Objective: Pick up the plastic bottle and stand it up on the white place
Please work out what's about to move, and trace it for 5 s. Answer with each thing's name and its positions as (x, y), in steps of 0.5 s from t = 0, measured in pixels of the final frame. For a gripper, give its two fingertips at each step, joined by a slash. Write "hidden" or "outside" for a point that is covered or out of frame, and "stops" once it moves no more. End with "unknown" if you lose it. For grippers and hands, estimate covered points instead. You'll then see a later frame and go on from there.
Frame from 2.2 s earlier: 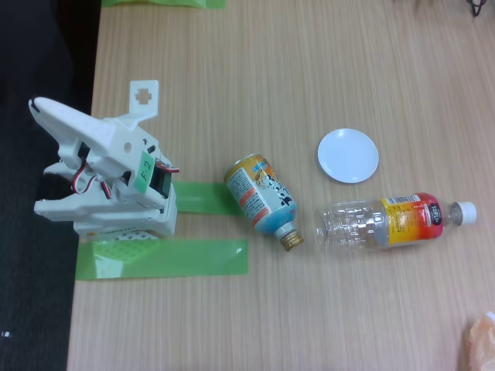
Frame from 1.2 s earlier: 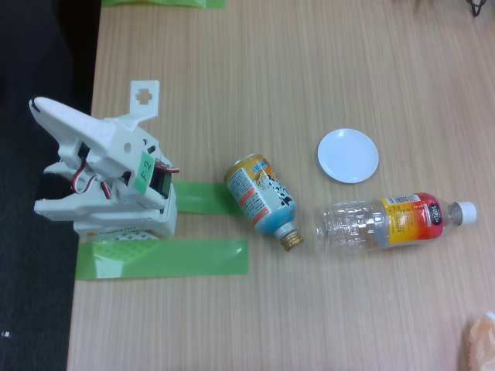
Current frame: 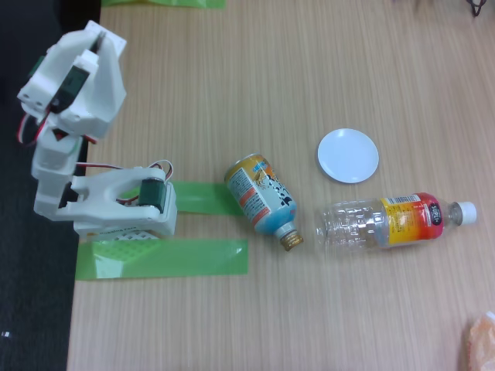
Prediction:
gripper: (95, 33)/(95, 33) outside outside outside outside outside (463, 26)/(463, 26) (463, 123)/(463, 123) (450, 149)/(450, 149) (445, 169)/(445, 169) (470, 178)/(470, 178)

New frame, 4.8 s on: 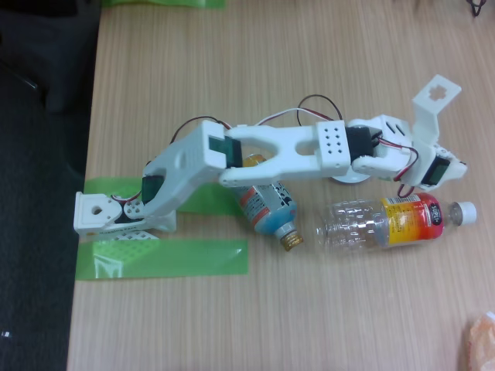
gripper: (464, 168)/(464, 168) (466, 209)/(466, 209) (464, 218)/(464, 218) (467, 217)/(467, 217) (476, 184)/(476, 184) (480, 179)/(480, 179) outside outside outside (465, 189)/(465, 189) (459, 200)/(459, 200)

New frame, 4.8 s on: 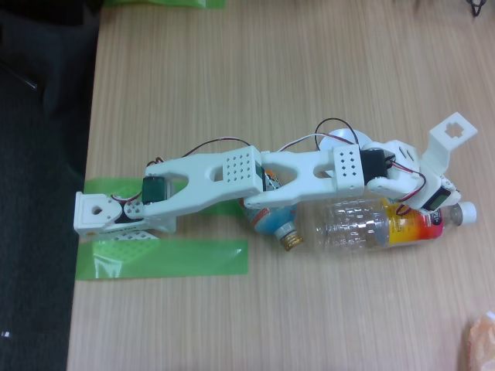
clear plastic bottle with red and yellow label: (393, 223) (385, 233) (377, 243) (378, 256) (377, 253) (378, 254) (379, 259) (379, 258) (379, 258) (383, 276) (387, 299)
gripper: (457, 194)/(457, 194) (447, 207)/(447, 207) (432, 212)/(432, 212) (463, 193)/(463, 193) (478, 185)/(478, 185) (488, 229)/(488, 229) outside outside outside outside (487, 267)/(493, 229)

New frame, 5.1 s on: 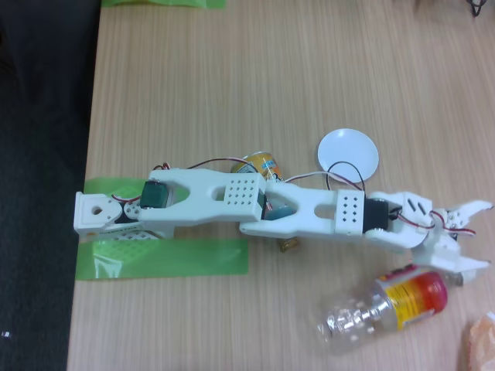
clear plastic bottle with red and yellow label: (388, 304) (386, 296) (384, 288) (383, 287) (387, 298) (387, 296) (385, 292) (386, 295) (387, 298) (386, 298) (381, 302)
gripper: (490, 262)/outside outside outside (446, 224)/(476, 245) (428, 232)/(458, 253) (455, 246)/(486, 266) (447, 252)/(477, 272) (451, 252)/(481, 269) (451, 258)/(481, 276) (439, 261)/(469, 279) (433, 262)/(462, 279)

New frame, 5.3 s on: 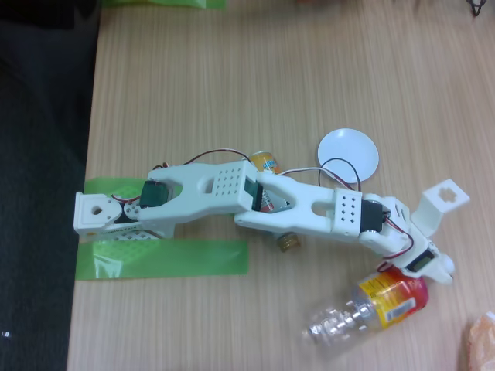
clear plastic bottle with red and yellow label: (374, 306) (366, 308) (380, 300) (387, 288) (371, 252) (335, 162) (313, 119) (295, 82) (315, 83) (334, 87) (349, 93)
gripper: (433, 262)/(448, 271) (422, 267)/(436, 276) (448, 244)/(463, 253) (449, 220)/(465, 228) (436, 178)/(453, 184) (380, 68)/(395, 71) (300, 5)/(314, 3) outside (344, 14)/(356, 21) (355, 16)/(365, 25) (379, 19)/(389, 27)

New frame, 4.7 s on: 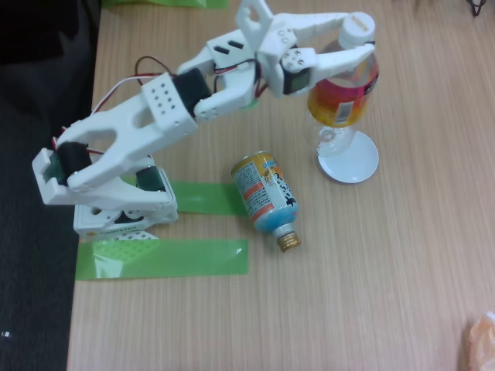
clear plastic bottle with red and yellow label: (343, 89) (354, 96) (365, 104) (365, 104) (363, 112) (364, 113) (365, 114) (367, 116) (369, 120) (372, 119) (372, 111)
gripper: (358, 18)/(369, 27) (386, 28)/(397, 36) (393, 39)/(403, 47) (393, 40)/(404, 48) (393, 47)/(404, 55) (394, 52)/(405, 60) (396, 51)/(406, 59) (396, 51)/(406, 59) (403, 61)/(413, 70) (404, 59)/(414, 67) (401, 46)/(412, 54)

